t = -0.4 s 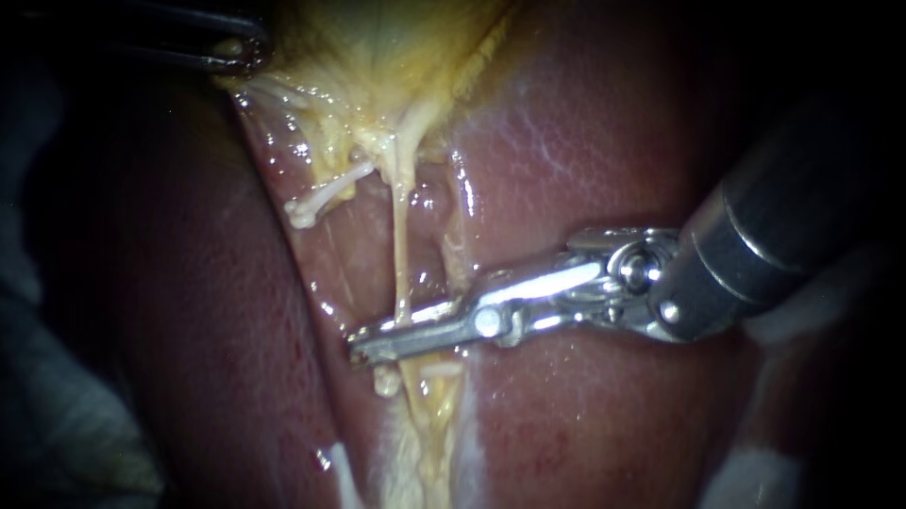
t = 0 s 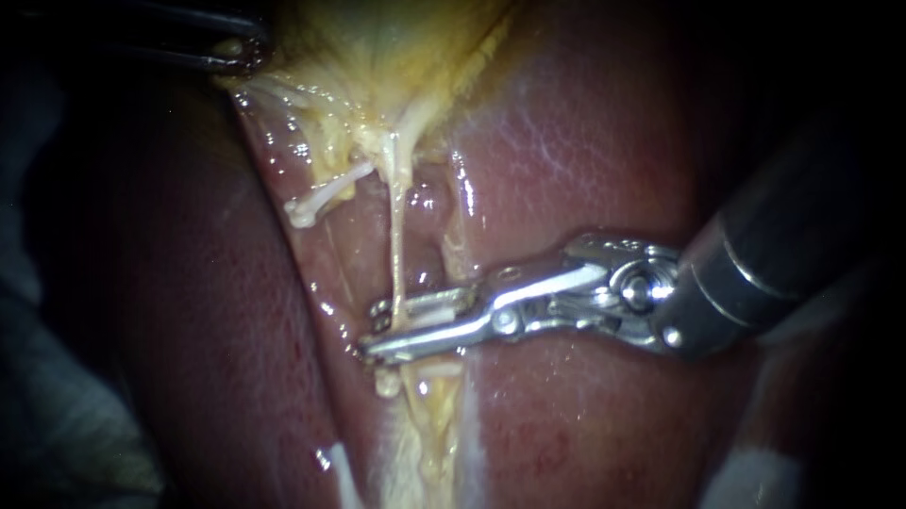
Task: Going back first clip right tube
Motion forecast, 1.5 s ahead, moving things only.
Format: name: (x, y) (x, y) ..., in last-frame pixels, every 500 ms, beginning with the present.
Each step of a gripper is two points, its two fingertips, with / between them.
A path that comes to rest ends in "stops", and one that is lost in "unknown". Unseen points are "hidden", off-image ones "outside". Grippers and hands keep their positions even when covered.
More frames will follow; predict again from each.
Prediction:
white surgical clip: (418, 321) (453, 310) (428, 314) (439, 322)
thin yellowish tissue tube: (399, 283) (435, 283) (419, 286) (433, 295)
left gripper: (263, 37)/(256, 64) (262, 35)/(255, 62) (260, 35)/(253, 62) (293, 47)/(285, 74)
right gripper: (371, 312)/(361, 349) (447, 263)/(436, 341) (494, 262)/(493, 349) (535, 247)/(533, 341)

